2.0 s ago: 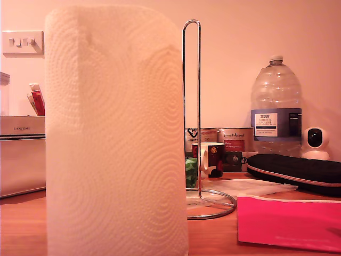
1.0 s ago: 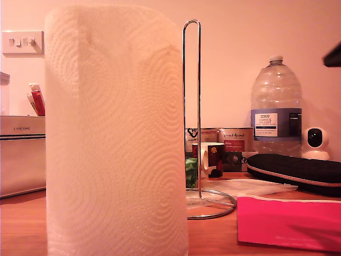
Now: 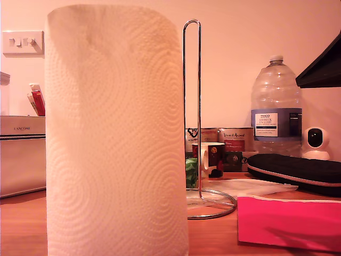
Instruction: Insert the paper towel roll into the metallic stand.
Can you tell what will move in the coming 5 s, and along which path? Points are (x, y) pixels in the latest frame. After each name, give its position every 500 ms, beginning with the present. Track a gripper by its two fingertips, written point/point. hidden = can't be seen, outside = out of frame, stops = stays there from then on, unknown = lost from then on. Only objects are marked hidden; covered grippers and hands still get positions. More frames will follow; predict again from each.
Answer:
white paper towel roll: (116, 133) (118, 133) (118, 133) (116, 133) (108, 133) (91, 131) (83, 125) (84, 104) (77, 98) (72, 95) (69, 94)
left gripper: outside (100, 11)/(104, 6) (96, 10)/(102, 5) (81, 11)/(88, 6) (83, 24)/(86, 11) (81, 38)/(82, 18) (74, 41)/(75, 19) outside outside outside outside
right gripper: (299, 86)/(296, 79) (300, 86)/(297, 79) (300, 86)/(297, 79) (300, 86)/(297, 79) (301, 86)/(297, 80) (298, 88)/(290, 81) (271, 99)/(260, 95) (243, 134)/(233, 131) (226, 156)/(215, 152) (197, 171)/(187, 167) (185, 184)/(177, 180)

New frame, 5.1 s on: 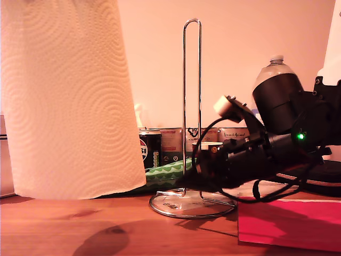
white paper towel roll: (68, 93) (70, 91) (85, 64) (82, 53) (78, 51) (90, 45) (94, 39) (97, 32) (102, 25) (90, 30) (87, 29)
chrome wire stand: (193, 126) (192, 125) (191, 125) (201, 123) (201, 114) (202, 117) (223, 122) (243, 127) (250, 153) (250, 143) (250, 114)
flat pink pouch: (290, 223) (290, 223) (292, 223) (297, 222) (299, 223) stops
right gripper: (184, 186)/(176, 183) (180, 185)/(176, 182) (179, 185)/(177, 183) (190, 186)/(187, 183) (192, 181)/(190, 178) (201, 186)/(199, 183) (246, 182)/(243, 179) (291, 178)/(288, 175) (321, 178)/(318, 175) (321, 170)/(318, 167) (328, 148)/(326, 145)

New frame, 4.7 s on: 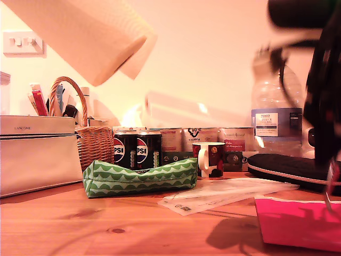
white paper towel roll: (83, 32) (89, 28) (95, 23) (92, 27) (93, 32) (102, 30) (111, 24) (103, 25) (94, 26) stops
chrome wire stand: (248, 137) (252, 100) (253, 71) (267, 52) (267, 52) (262, 56) (260, 57) (259, 59) (258, 62) (256, 77) (255, 89)
right gripper: (320, 165)/(317, 163) (334, 136)/(332, 133) (333, 119)/(331, 116) (328, 105)/(325, 102) (332, 113)/(329, 110) (335, 124)/(332, 121) (335, 131)/(332, 127) (338, 134)/(336, 131) outside outside outside

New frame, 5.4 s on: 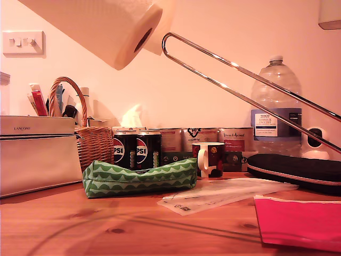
white paper towel roll: (96, 24) (101, 22) (113, 20) (126, 19) (131, 22) (133, 29) (129, 37) (126, 47) (128, 57) (135, 63) (142, 63)
chrome wire stand: (255, 92) (254, 90) (252, 92) (250, 94) (231, 87) (200, 74) (170, 68) (155, 77) (153, 96) (158, 115) (164, 122)
right gripper: outside (340, 161)/(338, 157) (316, 150)/(313, 146) (291, 139)/(288, 136) (260, 127)/(257, 123) (224, 114)/(221, 109) (186, 103)/(183, 99) (168, 112)/(165, 108) (166, 135)/(162, 131) (166, 163)/(163, 158) (167, 180)/(166, 170)

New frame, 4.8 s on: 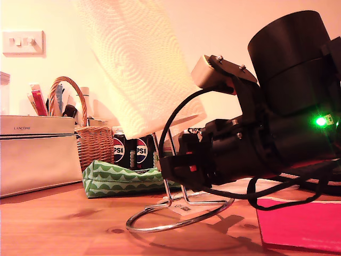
white paper towel roll: (139, 63) (146, 64) (151, 65) (151, 67) (153, 73) (158, 80) (164, 94) (178, 129) (181, 135) stops
chrome wire stand: (162, 121) (166, 124) (170, 124) (171, 122) (171, 122) (171, 122) (172, 124) (173, 127) stops
right gripper: (167, 171)/(164, 165) (168, 193)/(169, 176) (175, 198)/(178, 178) (190, 185)/(190, 168) (213, 151)/(212, 141) (247, 103)/(243, 99) (268, 84)/(264, 78) (272, 86)/(268, 79) (265, 63)/(262, 56) (301, 63)/(298, 58) (319, 55)/(316, 49)

